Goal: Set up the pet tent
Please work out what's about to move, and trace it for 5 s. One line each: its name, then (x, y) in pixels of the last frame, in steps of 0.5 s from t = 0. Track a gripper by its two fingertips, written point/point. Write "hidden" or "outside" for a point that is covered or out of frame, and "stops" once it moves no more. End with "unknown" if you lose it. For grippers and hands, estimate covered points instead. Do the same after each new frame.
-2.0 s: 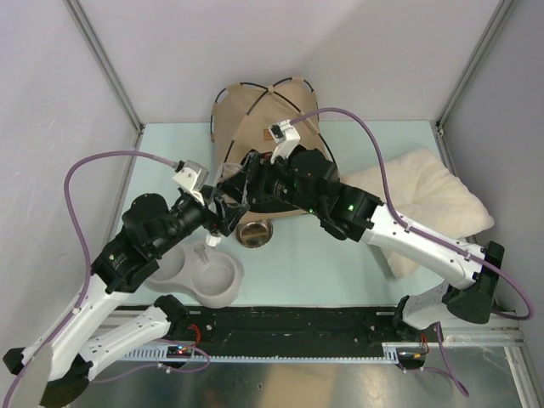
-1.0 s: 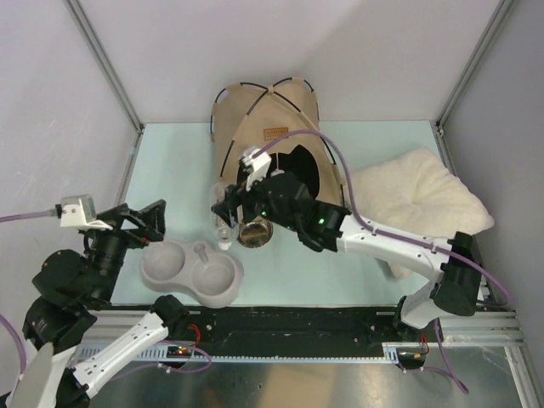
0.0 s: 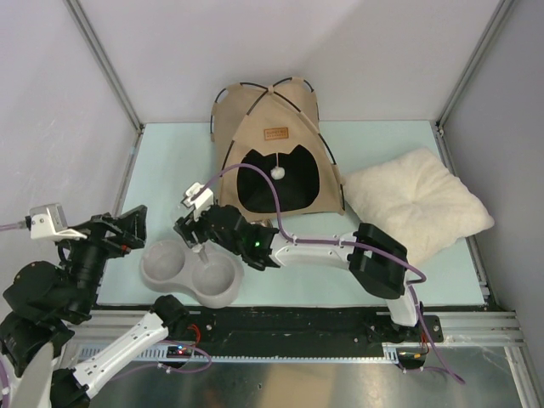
stainless steel bowl: (254, 232) (254, 232) (254, 232) (254, 232) (254, 232) (254, 232) (254, 232) (254, 232) (254, 232) (257, 234) (267, 233)
robot's left gripper: (111, 211)/(143, 204) (111, 212)/(144, 205) (110, 212)/(143, 205) (112, 211)/(145, 204) (112, 211)/(145, 204) (111, 211)/(145, 204) (111, 211)/(145, 204) (124, 208)/(159, 201) (140, 205)/(174, 198) (142, 205)/(176, 198) (169, 200)/(203, 197)
robot's right gripper: (176, 226)/(193, 209) (176, 227)/(193, 211) (179, 234)/(196, 216) (182, 236)/(199, 218) (180, 237)/(196, 220) (181, 241)/(201, 221) (189, 251)/(210, 226) (241, 240)/(260, 228) (271, 228)/(291, 227) (274, 231)/(278, 231) (284, 231)/(284, 231)

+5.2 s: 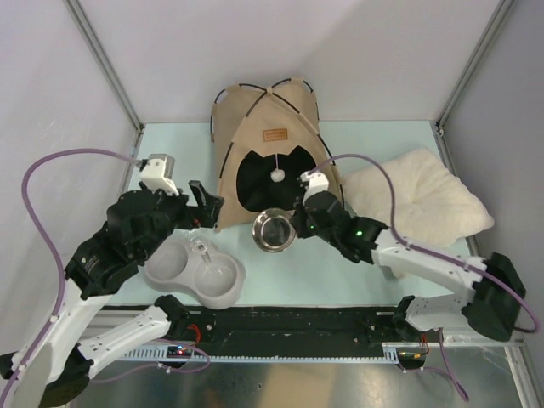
stainless steel bowl: (275, 230) (272, 219) (261, 208) (244, 197) (172, 202) (164, 245) (167, 257) stops
robot's left gripper: (191, 196)/(223, 198) (233, 197)/(260, 205) (252, 206)/(252, 206) (224, 191)/(224, 191) (139, 203)/(139, 203) (149, 257)/(149, 257) (152, 270)/(152, 270) (151, 280)/(158, 262) (158, 265)/(161, 258) (165, 271)/(166, 269) (166, 271)/(167, 269)
robot's right gripper: (292, 220)/(292, 220) (294, 200)/(294, 200) (286, 201)/(286, 201) (277, 202)/(302, 190) (290, 197)/(316, 189) (300, 196)/(325, 191) (304, 196)/(328, 193) (305, 194)/(329, 191) (305, 193)/(328, 191) (303, 197)/(325, 195) (302, 196)/(323, 193)

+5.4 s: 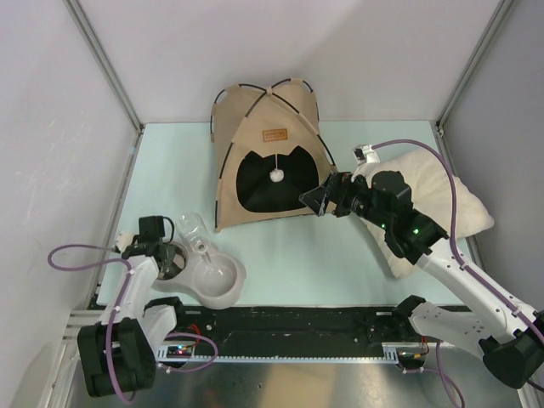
clear plastic water bottle: (195, 233) (195, 233) (194, 234) (194, 235) (194, 235) (195, 233) (195, 229) (189, 219) (182, 206) stops
stainless steel bowl: (167, 260) (167, 261) (167, 262) (167, 263) (167, 263) (167, 261) (167, 253) (163, 237) (157, 226) stops
grey double pet feeder base: (194, 271) (194, 272) (194, 273) (195, 274) (195, 274) (195, 272) (194, 267) (186, 255) (181, 242) stops
robot's left gripper: (167, 262)/(167, 261) (160, 261)/(161, 259) (163, 277)/(163, 277) (163, 280)/(163, 280) (148, 267)/(157, 248) (163, 291)/(174, 265) (164, 284)/(169, 273) (151, 260)/(153, 253) (145, 249)/(147, 244) (134, 241)/(140, 222) (130, 225)/(135, 216)
robot's right gripper: (301, 196)/(323, 193) (298, 199)/(320, 196) (302, 212)/(324, 212) (300, 215)/(322, 215) (284, 236)/(305, 230) (286, 236)/(308, 231) (291, 233)/(314, 228) (296, 231)/(320, 227) (298, 229)/(321, 225) (296, 228)/(319, 224) (297, 233)/(320, 230)

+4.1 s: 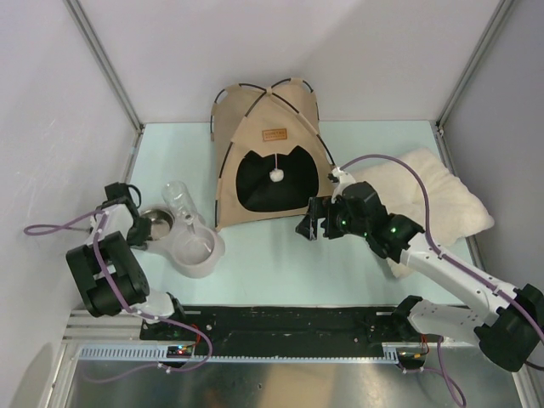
robot's left gripper: (144, 248)/(147, 236) (128, 237)/(135, 218) (133, 225)/(137, 218) (134, 227)/(137, 222) (140, 227)/(141, 225) (134, 215)/(138, 209) (148, 227)/(152, 219) (145, 220)/(162, 202) (163, 189)/(188, 185) (170, 184)/(194, 181) (164, 177)/(190, 173)
robot's right gripper: (297, 229)/(320, 224) (296, 228)/(319, 224) (297, 233)/(321, 230) (299, 237)/(323, 235) (299, 237)/(323, 235) (299, 237)/(323, 235) (299, 237)/(323, 235) (338, 214)/(367, 219) (381, 184)/(409, 198) (381, 143)/(402, 163) (385, 176)/(401, 196)

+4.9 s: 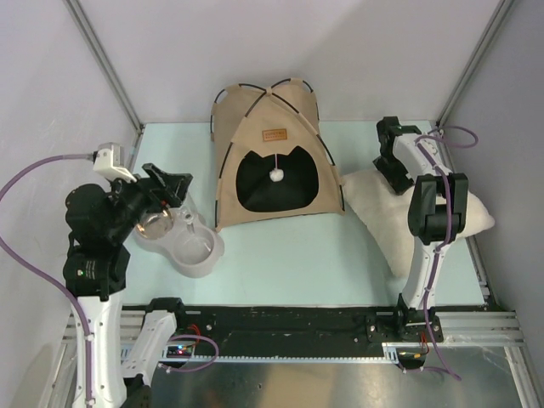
fluffy cream cushion: (415, 207) (408, 196) (407, 141) (375, 154) (333, 209) (301, 211) (292, 212) (285, 214) (286, 214) (286, 215) (287, 218)
robot's left gripper: (165, 177)/(190, 174) (163, 170)/(189, 166) (185, 163)/(209, 165) (204, 148)/(231, 152) (220, 152)/(229, 153) (228, 153)/(229, 153) (229, 152)/(229, 152) (229, 153)/(229, 153) (223, 151)/(234, 153) (218, 143)/(231, 145) (254, 173)/(260, 174)
robot's right gripper: (386, 176)/(401, 195) (392, 177)/(392, 177) (416, 137)/(416, 137) (381, 165)/(381, 165) (336, 212)/(336, 212) (308, 216)/(308, 216) (293, 212)/(293, 212) (280, 209)/(280, 209) (291, 197)/(291, 197) (289, 200)/(289, 200) (290, 201)/(290, 201)

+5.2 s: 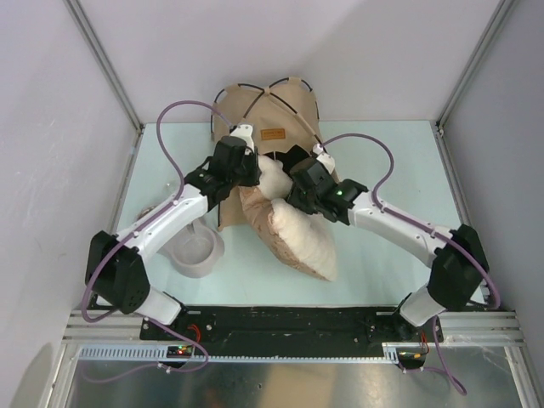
fluffy cream cushion: (287, 219) (287, 224) (280, 231) (280, 232) (283, 221) (284, 214) (284, 211) (284, 211) (284, 207) (283, 197) (283, 189)
robot's left gripper: (255, 173)/(260, 173) (254, 174)/(259, 175) (250, 187)/(252, 188) (245, 191)/(249, 191) (254, 187)/(258, 188) (250, 177)/(267, 182) (245, 190)/(271, 195) (239, 219)/(267, 221) (259, 221)/(259, 221) (261, 195)/(261, 195) (264, 186)/(264, 186)
robot's right gripper: (288, 201)/(295, 203) (303, 199)/(329, 206) (301, 243)/(327, 243) (306, 243)/(306, 243) (306, 213)/(306, 213) (310, 211)/(310, 211) (309, 212)/(309, 212) (308, 213)/(308, 213) (305, 213)/(305, 213) (297, 196)/(297, 196) (292, 183)/(293, 183)

